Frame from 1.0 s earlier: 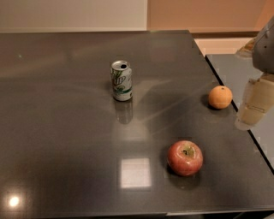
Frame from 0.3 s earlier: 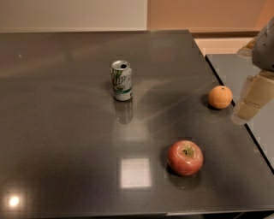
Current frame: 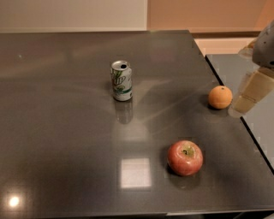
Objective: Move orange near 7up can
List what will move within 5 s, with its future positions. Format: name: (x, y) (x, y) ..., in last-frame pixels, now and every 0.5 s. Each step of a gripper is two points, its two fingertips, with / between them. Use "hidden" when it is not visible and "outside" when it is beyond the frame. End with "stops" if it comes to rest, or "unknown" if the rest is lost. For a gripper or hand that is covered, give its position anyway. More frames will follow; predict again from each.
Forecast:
orange: (220, 97) (220, 97) (220, 97) (220, 97) (220, 97) (220, 97) (221, 95) (219, 89) (212, 82) (191, 72) (175, 71)
robot gripper: (234, 114)/(241, 54) (229, 108)/(239, 55) (223, 104)/(235, 58) (222, 107)/(235, 64) (221, 109)/(235, 69) (220, 111)/(233, 76) (221, 106)/(228, 82) (219, 99)/(222, 81) (211, 91)/(214, 74) (190, 82)/(194, 65) (175, 80)/(176, 64)

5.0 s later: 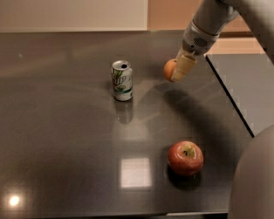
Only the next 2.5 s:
orange: (175, 71) (164, 74) (157, 78) (150, 81) (147, 83) (146, 83)
robot gripper: (175, 80)/(176, 64) (165, 84)/(165, 68) (159, 87)/(158, 71) (153, 90)/(150, 74) (150, 92)/(147, 76) (149, 92)/(146, 76)

